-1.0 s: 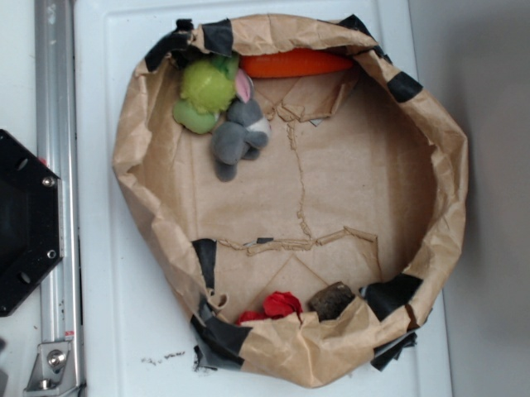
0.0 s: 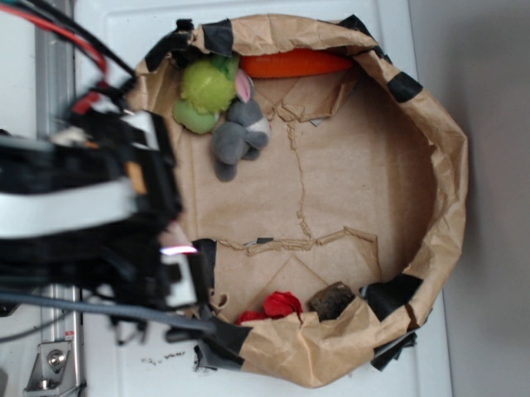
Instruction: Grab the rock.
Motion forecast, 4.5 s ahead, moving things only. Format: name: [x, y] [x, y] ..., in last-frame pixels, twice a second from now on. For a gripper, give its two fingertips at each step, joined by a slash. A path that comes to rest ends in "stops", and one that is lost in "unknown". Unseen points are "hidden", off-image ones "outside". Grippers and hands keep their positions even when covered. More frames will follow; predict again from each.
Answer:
red crumpled paper: [274, 311] [274, 311] [274, 311] [274, 311] [274, 312] [274, 314] [272, 316] [257, 321] [260, 316] [257, 310]
robot's right gripper: [175, 181]/[195, 285] [288, 186]/[287, 275] [316, 176]/[301, 262] [339, 159]/[334, 238] [338, 227]/[326, 306] [352, 275]/[341, 352] [345, 322]/[328, 392] [323, 310]/[308, 362] [310, 182]/[311, 239] [250, 110]/[266, 179]

